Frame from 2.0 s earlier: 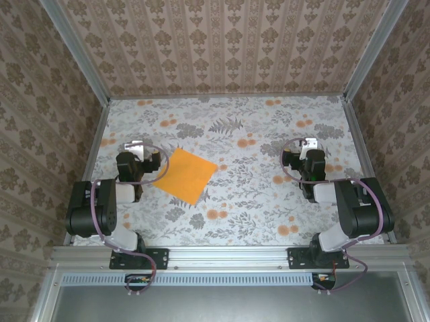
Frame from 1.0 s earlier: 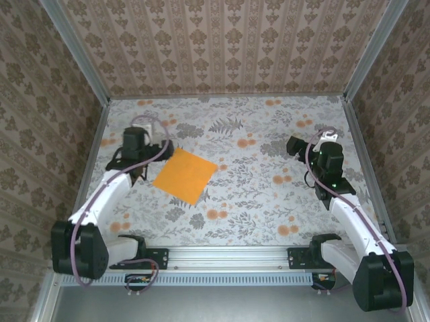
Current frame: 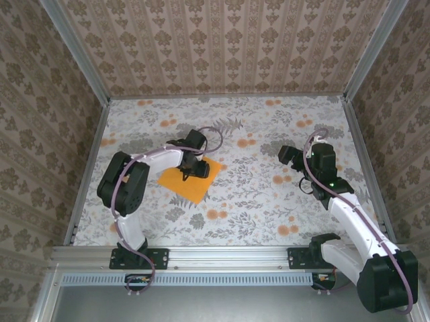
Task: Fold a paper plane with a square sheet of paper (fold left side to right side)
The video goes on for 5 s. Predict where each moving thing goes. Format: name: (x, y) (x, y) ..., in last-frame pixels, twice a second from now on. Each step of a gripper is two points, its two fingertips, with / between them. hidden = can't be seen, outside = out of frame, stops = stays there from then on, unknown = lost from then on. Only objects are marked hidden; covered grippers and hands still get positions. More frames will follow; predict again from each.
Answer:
orange square paper sheet: (190, 175) (220, 169) (226, 167) (226, 167) (226, 167) (225, 166) (235, 150) (231, 145) (228, 147) (227, 161) (228, 174)
robot's left gripper: (195, 173)/(204, 175) (229, 166)/(236, 167) (212, 158)/(220, 158) (203, 171)/(211, 170) (206, 173)/(214, 172) (207, 171)/(214, 170) (184, 148)/(195, 145) (192, 128)/(199, 138) (212, 137)/(212, 141) (214, 146)/(214, 146) (210, 170)/(210, 170)
robot's right gripper: (284, 149)/(305, 156) (276, 153)/(297, 161) (249, 151)/(271, 157) (237, 159)/(259, 163) (232, 162)/(253, 164) (227, 166)/(237, 167) (230, 155)/(234, 155) (232, 151)/(234, 147) (233, 154)/(235, 149) (250, 146)/(266, 141) (248, 164)/(251, 165)

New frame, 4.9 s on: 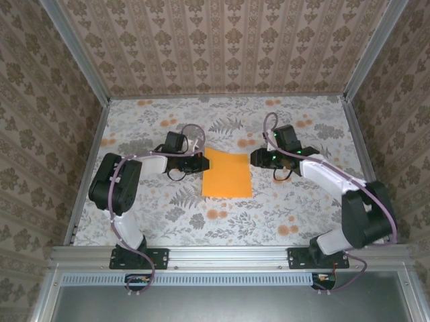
orange square paper sheet: (227, 174) (229, 174) (231, 175) (233, 175) (235, 175) stops
robot's left gripper: (211, 167)/(211, 167) (208, 170)/(208, 170) (217, 164)/(224, 161) (228, 166)/(233, 163) (230, 164)/(233, 162) (230, 165)/(234, 163) (224, 164)/(232, 161) (220, 175)/(229, 173) (223, 177)/(231, 175) stops
robot's right gripper: (251, 160)/(258, 160) (241, 170)/(243, 171) (241, 171)/(243, 172) (241, 165)/(248, 167) (236, 167)/(244, 171) (236, 170)/(241, 172) (241, 172)/(241, 172) (246, 174)/(246, 174) (245, 171)/(251, 173) (257, 158)/(277, 165) (260, 155)/(280, 163)

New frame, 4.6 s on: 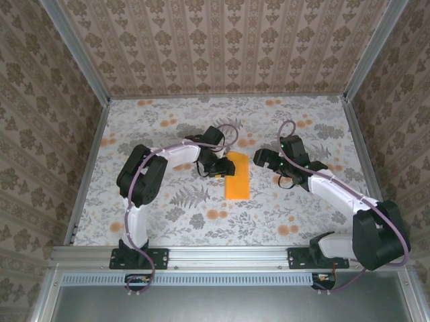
robot's right gripper: (258, 157)/(278, 164) (260, 155)/(280, 163) (260, 156)/(280, 163) (260, 156)/(280, 163) (260, 156)/(280, 163) (258, 158)/(278, 165) (257, 160)/(277, 167) (256, 162)/(275, 169) (253, 172)/(259, 175) (244, 176)/(244, 176) (244, 177)/(244, 177)

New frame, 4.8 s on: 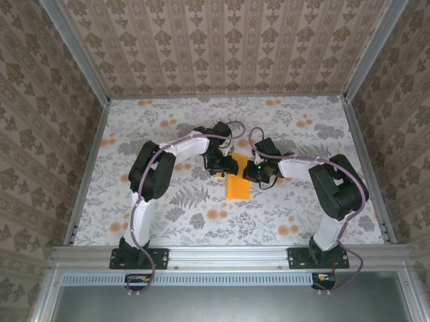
robot's left gripper: (223, 177)/(234, 177) (222, 176)/(234, 175) (234, 171)/(235, 171) (232, 177)/(232, 177) (226, 178)/(226, 178) (226, 175)/(226, 175) (232, 177)/(232, 177) (231, 179)/(232, 178) (231, 179)/(232, 179) (231, 179)/(232, 179) (230, 184)/(231, 184)
robot's right gripper: (244, 177)/(244, 177) (244, 177)/(244, 177) (244, 177)/(244, 177) (244, 178)/(244, 178) (244, 178)/(244, 178) (244, 178)/(244, 178) (244, 178)/(244, 178) (244, 175)/(244, 175) (235, 165)/(235, 165) stops

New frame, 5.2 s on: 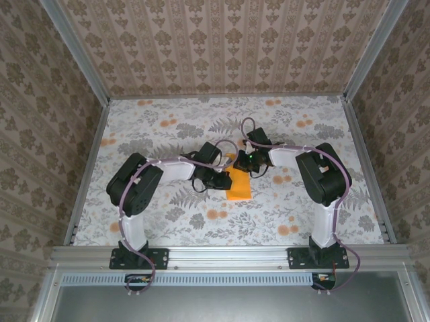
robot's left gripper: (229, 189)/(230, 189) (228, 198)/(229, 198) (223, 186)/(224, 186) (229, 174)/(230, 174) (229, 179)/(231, 179) (230, 179)/(231, 179) (229, 179)/(232, 179) (230, 174)/(233, 174) (229, 170)/(231, 170) (227, 169)/(229, 169) (226, 162)/(227, 161)
robot's right gripper: (235, 167)/(235, 167) (235, 168)/(235, 168) (235, 167)/(235, 167) (235, 167)/(235, 167) (235, 166)/(235, 167) (240, 173)/(241, 173) (243, 189)/(244, 189) stops

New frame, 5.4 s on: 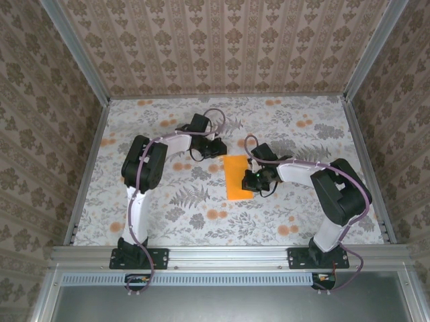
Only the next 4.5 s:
orange square paper sheet: (237, 177) (232, 177) (232, 177) (232, 177) (230, 175) (227, 173) (224, 170) stops
robot's left gripper: (224, 155)/(226, 154) (208, 143)/(212, 142) (222, 166)/(226, 165) (222, 168)/(225, 167) (222, 167)/(226, 167) (211, 162)/(222, 164) (217, 177)/(230, 187) (226, 181)/(240, 199) (230, 179)/(243, 198) (233, 184)/(237, 189)
robot's right gripper: (243, 189)/(243, 189) (236, 186)/(239, 187) (246, 174)/(258, 178) (244, 185)/(253, 189) (238, 185)/(244, 188) (233, 173)/(236, 176) (230, 163)/(232, 166) (231, 164)/(232, 164) stops

